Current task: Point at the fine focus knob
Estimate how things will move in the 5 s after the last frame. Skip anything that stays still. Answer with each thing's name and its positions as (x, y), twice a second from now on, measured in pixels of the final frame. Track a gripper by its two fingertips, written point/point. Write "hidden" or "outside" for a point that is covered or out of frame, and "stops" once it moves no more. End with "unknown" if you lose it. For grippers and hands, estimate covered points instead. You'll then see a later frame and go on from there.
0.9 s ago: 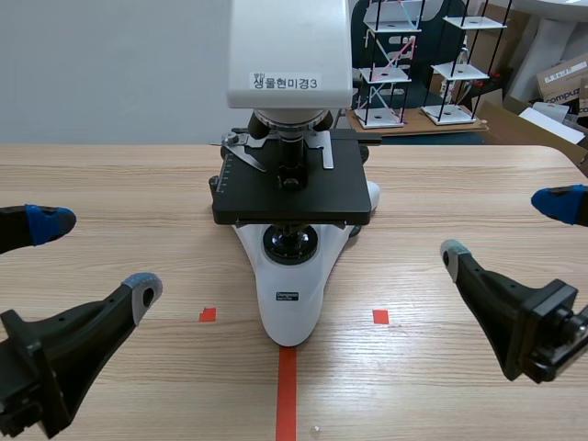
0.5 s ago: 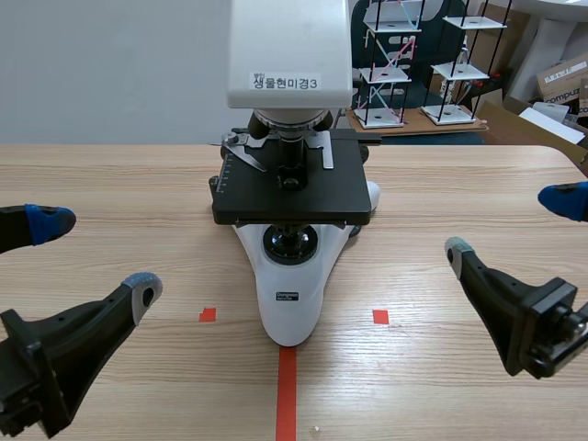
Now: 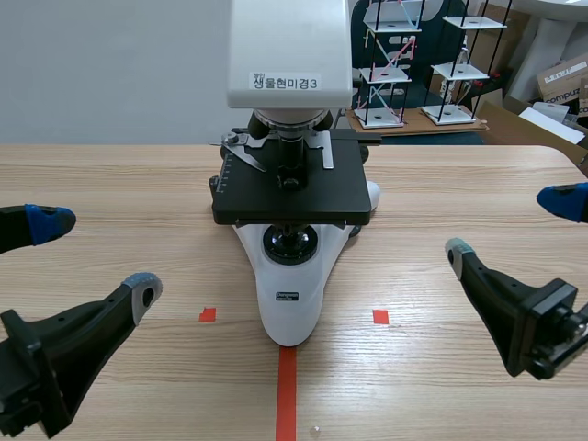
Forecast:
robot's right gripper: (467, 252)/(553, 202) (492, 239)/(571, 201) (521, 226)/outside outside outside outside (514, 126)/(514, 126) (492, 138)/(492, 137) (492, 138)/(493, 137) (492, 139)/(492, 138) (483, 141)/(483, 141)

